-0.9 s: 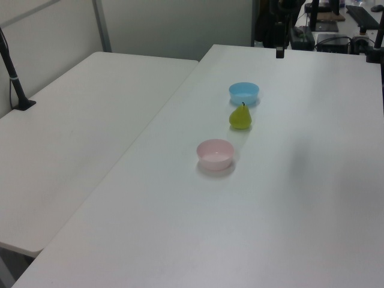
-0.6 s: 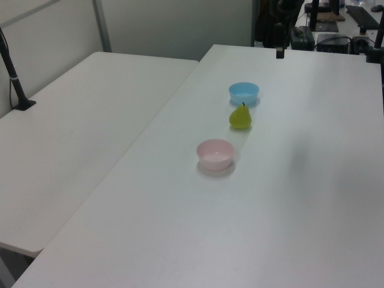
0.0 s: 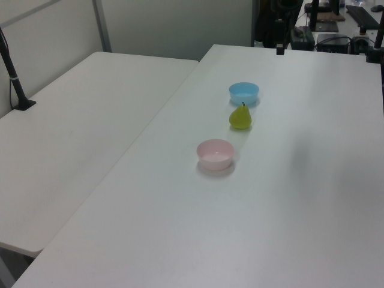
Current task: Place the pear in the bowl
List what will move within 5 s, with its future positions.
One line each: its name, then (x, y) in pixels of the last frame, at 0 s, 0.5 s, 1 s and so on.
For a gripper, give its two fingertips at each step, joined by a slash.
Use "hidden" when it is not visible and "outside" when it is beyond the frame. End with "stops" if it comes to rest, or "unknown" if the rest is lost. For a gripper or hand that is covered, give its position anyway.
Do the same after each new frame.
green pear: (241, 118) (241, 118) (241, 118) (241, 118) (241, 118) (241, 118) (241, 118) (241, 118) (241, 117) (236, 109) (221, 102)
gripper: (286, 44)/(280, 55) (281, 41)/(275, 52) (280, 39)/(274, 50) (279, 40)/(272, 51) (278, 40)/(271, 51) (270, 44)/(263, 55) (248, 70)/(241, 82) (245, 99)/(241, 112) (244, 108)/(242, 120) (241, 106)/(239, 115) (226, 89)/(223, 96)

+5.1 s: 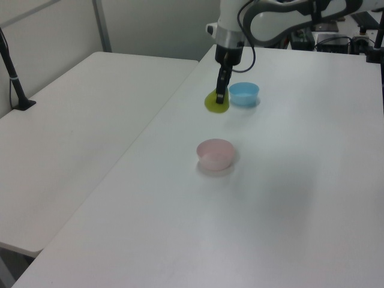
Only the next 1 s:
green pear: (217, 101) (217, 134) (216, 151)
gripper: (223, 94)/(220, 102) (218, 134)/(217, 143) (220, 139)/(218, 150)

